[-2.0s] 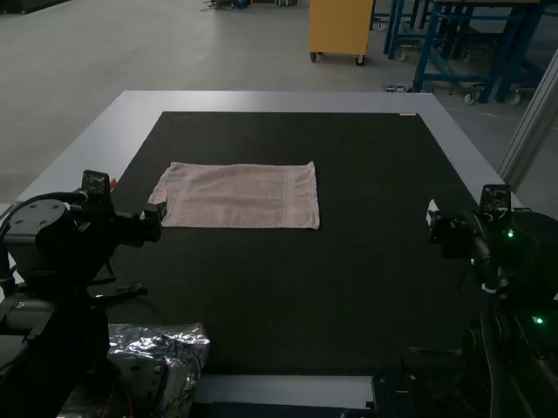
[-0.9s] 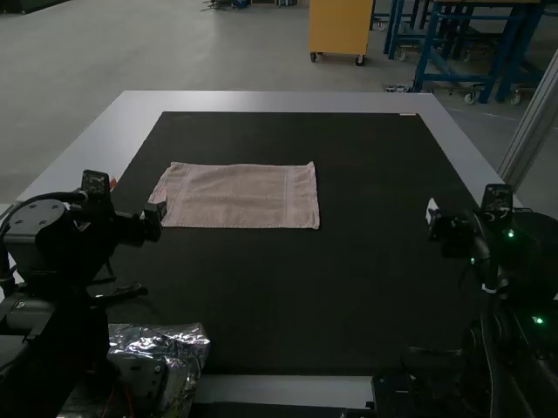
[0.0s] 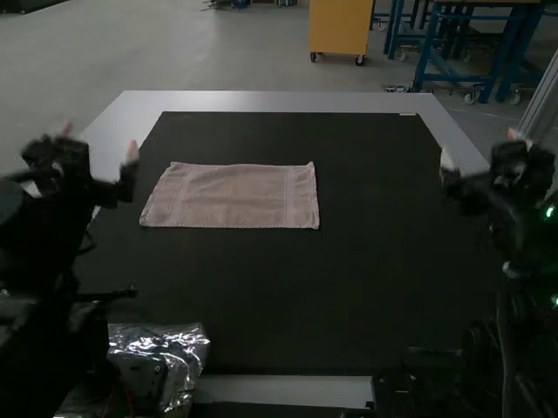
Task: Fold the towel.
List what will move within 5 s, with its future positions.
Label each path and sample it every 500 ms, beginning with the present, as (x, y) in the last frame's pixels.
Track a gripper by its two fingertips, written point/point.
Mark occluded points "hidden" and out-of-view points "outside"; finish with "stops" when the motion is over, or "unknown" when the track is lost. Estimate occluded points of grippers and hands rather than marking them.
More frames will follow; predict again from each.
robot's left gripper: (70, 130)/(131, 144) (93, 115)/(143, 118) (106, 170)/(148, 166) (124, 184)/(162, 180) (135, 181)/(169, 178) (140, 178)/(173, 176) (142, 173)/(174, 170) (146, 179)/(176, 177) (148, 177)/(176, 175) (169, 176)/(169, 176) (167, 176)/(167, 176)
robot's right gripper: (451, 152)/(514, 133) (426, 117)/(472, 112) (365, 183)/(398, 181) (331, 184)/(361, 181) (319, 189)/(347, 185) (303, 179)/(329, 175) (299, 176)/(324, 171) (296, 178)/(321, 174) (299, 179)/(320, 175) (310, 181)/(310, 181) (311, 181)/(311, 181)

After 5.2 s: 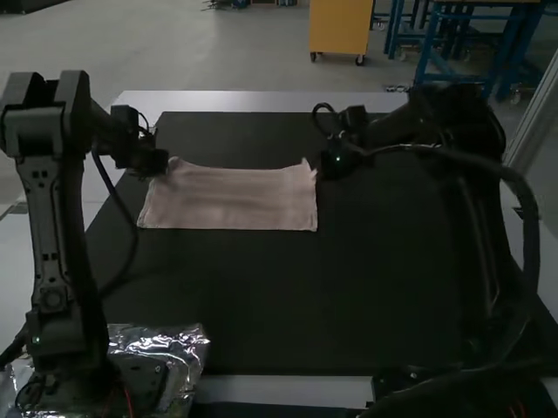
pink towel: (233, 198) (231, 198) (230, 204) (229, 209) (228, 214) (228, 215) (228, 215) (228, 215) (232, 213) (229, 211) (212, 208)
robot's left gripper: (163, 172)/(163, 172) (160, 170)/(160, 170) (157, 175)/(157, 175) (148, 190)/(148, 190) (132, 217)/(155, 215) (112, 209)/(148, 204) (115, 209)/(150, 203) (112, 199)/(148, 193) (107, 184)/(143, 180) (107, 181)/(144, 178) (108, 188)/(145, 185)
robot's right gripper: (313, 176)/(313, 176) (314, 169)/(314, 169) (317, 176)/(317, 176) (320, 192)/(320, 192) (312, 208)/(331, 209) (301, 205)/(326, 205) (300, 210)/(324, 209) (306, 217)/(306, 217) (321, 200)/(321, 200) (269, 183)/(269, 183) (222, 194)/(222, 194)

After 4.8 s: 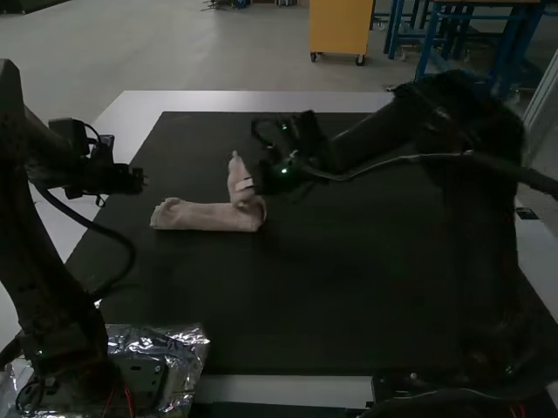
pink towel: (220, 208) (201, 209) (193, 210) stops
robot's left gripper: (108, 185)/(145, 182) (104, 189)/(141, 186) (73, 195)/(114, 190) (68, 193)/(109, 189) (68, 189)/(110, 185) (66, 184)/(108, 180) (66, 182)/(108, 179) (67, 181)/(108, 178) (67, 181)/(109, 178) (98, 145)/(139, 145) (116, 110)/(161, 113)
robot's right gripper: (239, 188)/(239, 188) (199, 192)/(199, 192) (177, 195)/(180, 195) (174, 187)/(178, 186) (191, 204)/(191, 204) (180, 211)/(180, 211) (173, 210)/(173, 210) (171, 209)/(171, 209) (167, 209)/(178, 207) (178, 147)/(202, 148) (260, 57)/(286, 64)

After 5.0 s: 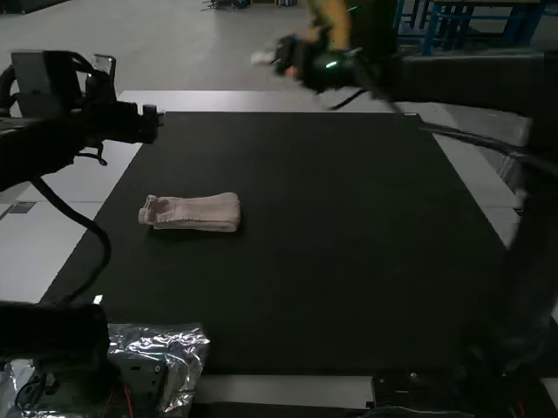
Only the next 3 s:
robot's left gripper: (116, 110)/(161, 113) (88, 84)/(143, 91) (49, 91)/(115, 99) (42, 92)/(109, 98) (90, 153)/(143, 157) (98, 188)/(149, 190) (99, 190)/(149, 190)
robot's right gripper: (260, 57)/(286, 64) (384, 1)/(415, 13) (479, 15)/(524, 23) (488, 79)/outside (423, 177)/(471, 164) (433, 200)/(483, 194) (464, 204)/(518, 208)

